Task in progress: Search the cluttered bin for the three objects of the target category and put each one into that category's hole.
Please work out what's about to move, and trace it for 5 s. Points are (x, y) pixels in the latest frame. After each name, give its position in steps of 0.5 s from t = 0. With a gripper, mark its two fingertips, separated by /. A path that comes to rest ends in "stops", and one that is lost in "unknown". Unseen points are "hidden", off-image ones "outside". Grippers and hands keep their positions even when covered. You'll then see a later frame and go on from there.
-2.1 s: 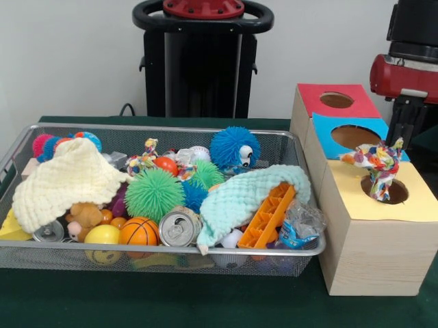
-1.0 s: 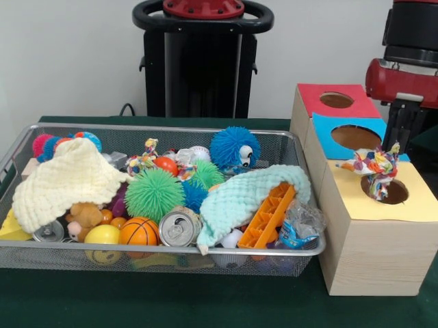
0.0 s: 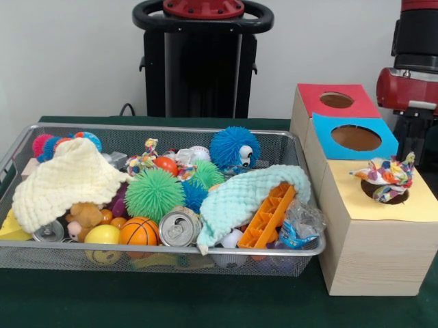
colorful crumpled wrapper: (388, 177) (394, 180) (397, 184) (391, 189) (384, 189) (380, 187) (378, 185) (373, 186) (372, 188) (376, 188) (381, 190)
gripper: (406, 159)/(406, 159) (412, 164)/(412, 164) (416, 174)/(416, 174) (415, 184)/(415, 184) (405, 182)/(405, 182) (401, 177)/(401, 177) (397, 170)/(397, 170) (388, 170)/(388, 170) (375, 174)/(375, 174) (373, 181)/(373, 181) (382, 183)/(382, 183)

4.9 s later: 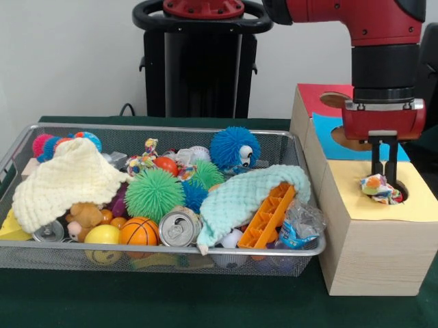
gripper: (381, 183)/(381, 183) (390, 184)/(390, 184) (389, 184)/(389, 184) (400, 186)/(371, 185) (404, 184)/(374, 182) (404, 184)/(374, 182) (405, 182)/(375, 180) (414, 173)/(385, 171) (409, 164)/(381, 162) (376, 153)/(346, 150) (331, 144)/(299, 140)

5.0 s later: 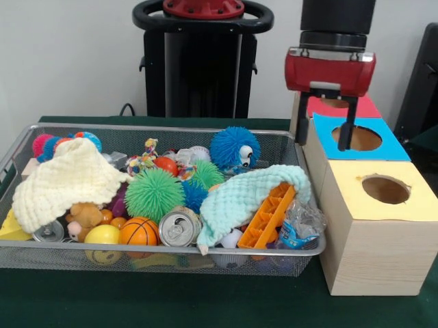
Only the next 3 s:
gripper: (332, 145)/(301, 141) (321, 96)/(288, 93) (323, 3)/(287, 4) outside outside outside (120, 71)/(94, 72)

